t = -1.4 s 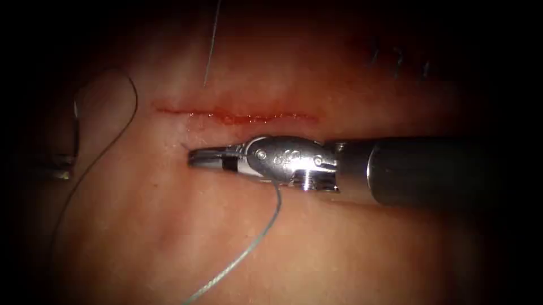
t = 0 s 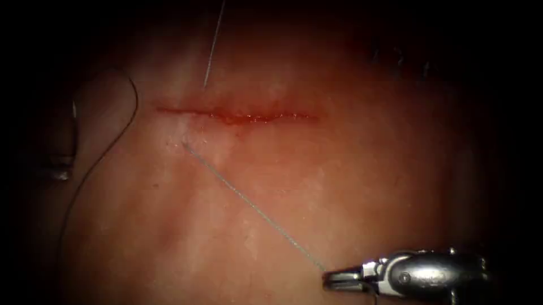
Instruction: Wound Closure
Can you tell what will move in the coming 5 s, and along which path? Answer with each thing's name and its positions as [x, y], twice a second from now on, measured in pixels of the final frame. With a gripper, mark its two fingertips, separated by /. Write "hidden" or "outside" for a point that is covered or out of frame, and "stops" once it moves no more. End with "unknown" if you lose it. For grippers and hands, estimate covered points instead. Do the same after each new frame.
blue-grey suture thread: [208, 167] [210, 170] [212, 173] [212, 174] [212, 175] [220, 162] [214, 164] [221, 169] [222, 171] [216, 173] [216, 172]
right gripper: [323, 276]/[324, 286] [357, 231]/[360, 263] [367, 188]/[371, 238] [279, 157]/[282, 204] [192, 125]/[192, 169] [169, 144]/[169, 159] [199, 164]/[200, 172] [233, 184]/[234, 191] [251, 143]/[246, 162] [260, 62]/[245, 99] [230, 63]/[218, 93]

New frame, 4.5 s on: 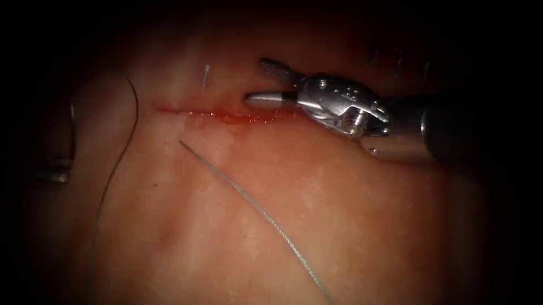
blue-grey suture thread: [216, 173] [216, 172] [216, 171] [216, 171] [212, 175] [210, 176] [205, 174] [199, 172] [195, 166] stops
curved suture needle: [73, 141] [73, 141] [72, 141] [70, 141] [70, 142] [69, 142] [69, 143] [68, 143] hidden hidden [76, 167]
right gripper: [260, 62]/[245, 99] [230, 63]/[218, 93] [207, 68]/[199, 89] [196, 78]/[195, 86] [201, 49]/[198, 58] [202, 28]/[200, 37] [204, 17]/[203, 27] [206, 9]/[204, 21] [220, 3]/[213, 22] [267, 26]/[260, 55] [313, 56]/[309, 94]

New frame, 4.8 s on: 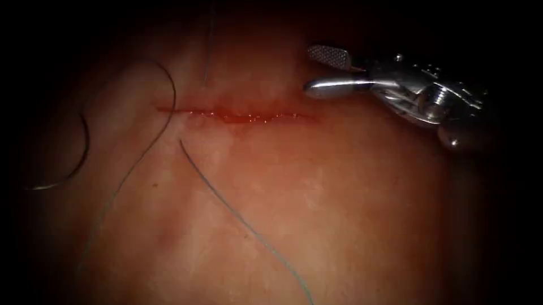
blue-grey suture thread: [192, 164] [192, 164] [192, 164] [179, 165] [153, 167] [134, 170] [127, 173] [126, 171] [148, 168] [183, 161] [203, 158]
left gripper: outside [221, 213]/[211, 278] [278, 228]/[269, 281] [278, 245]/[274, 267] [235, 233]/[233, 243] [191, 215]/[188, 225] [170, 208]/[167, 218] [170, 208]/[167, 219] [169, 191]/[159, 235] [167, 153]/[149, 251] [172, 140]/[165, 248]
right gripper: [309, 51]/[305, 87] [318, 64]/[315, 104] [314, 71]/[312, 109] [301, 75]/[300, 114] [248, 89]/[253, 136] [177, 113]/[190, 166] [120, 134]/[139, 188] [94, 140]/[120, 191] [113, 144]/[117, 155] [148, 127]/[151, 137] [164, 117]/[165, 127]

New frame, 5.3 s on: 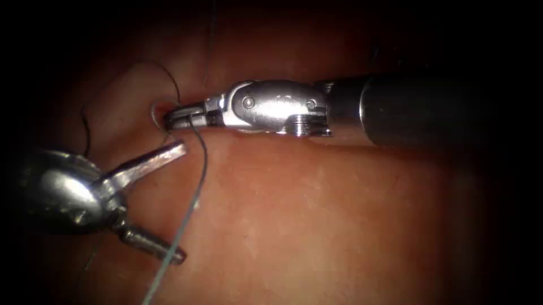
blue-grey suture thread: [205, 158] [195, 157] [173, 145] [165, 138] [167, 135] stops
left gripper: [184, 147]/[183, 258] [215, 172]/[216, 245] [136, 122]/[138, 152] [92, 87]/[94, 99] [91, 85]/[92, 97] [98, 89]/[100, 101] [121, 89]/[122, 101] [156, 101]/[157, 112] [182, 131]/[182, 142] [190, 121]/[190, 132] [190, 79]/[190, 90]
right gripper: [165, 117]/[166, 126] [157, 122]/[160, 131] [168, 131]/[170, 141] [189, 115]/[194, 154] [220, 82]/[226, 140] [230, 68]/[232, 104] [213, 71]/[213, 80] [183, 77]/[183, 85] [164, 60]/[161, 87] [154, 58]/[149, 99] [143, 75]/[139, 119]

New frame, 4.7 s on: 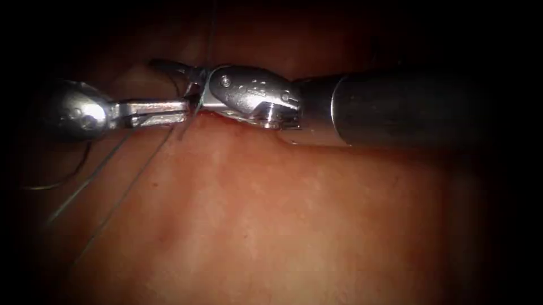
blue-grey suture thread: [168, 136] [170, 131] [174, 127] [176, 127] [172, 129] stops
left gripper: [187, 106]/[187, 117] [192, 61]/[192, 73] [201, 39]/[202, 49] [201, 53]/[201, 62] [187, 71]/[187, 80] [168, 89]/[168, 99] [178, 99]/[178, 109] [191, 97]/[191, 106] [203, 81]/[203, 91] [206, 75]/[206, 85] [208, 73]/[208, 83]
right gripper: [151, 64]/[146, 106] [137, 83]/[135, 128] [132, 96]/[130, 141] [132, 103]/[133, 142] [150, 81]/[143, 114] [165, 66]/[157, 92] [178, 54]/[169, 78] [193, 42]/[182, 65] [208, 32]/[192, 58] [215, 29]/[197, 56] [216, 25]/[197, 50]

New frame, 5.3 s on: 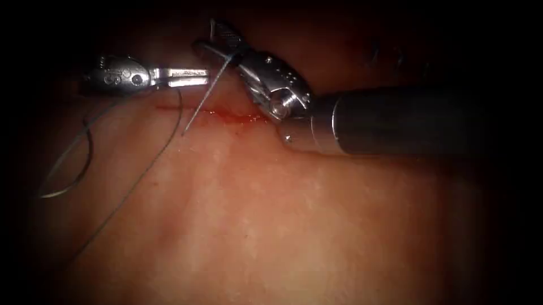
blue-grey suture thread: [173, 131] [173, 131] [173, 131] [175, 132] [179, 129] [180, 113] [182, 108] [178, 105] [174, 101] [170, 97] [168, 97]
left gripper: [209, 73]/[209, 82] [208, 75]/[208, 85] [196, 70]/[196, 79] [188, 46]/[188, 55] [187, 6]/[187, 14] outside outside outside outside outside outside
right gripper: [214, 20]/[194, 44] [212, 21]/[184, 45] [204, 31]/[189, 45] [190, 50]/[184, 58] [172, 80]/[166, 87] [168, 108]/[162, 115] [170, 141]/[164, 148] [165, 155]/[158, 162] [160, 169]/[153, 177] [155, 183]/[148, 191] [152, 193]/[144, 200]

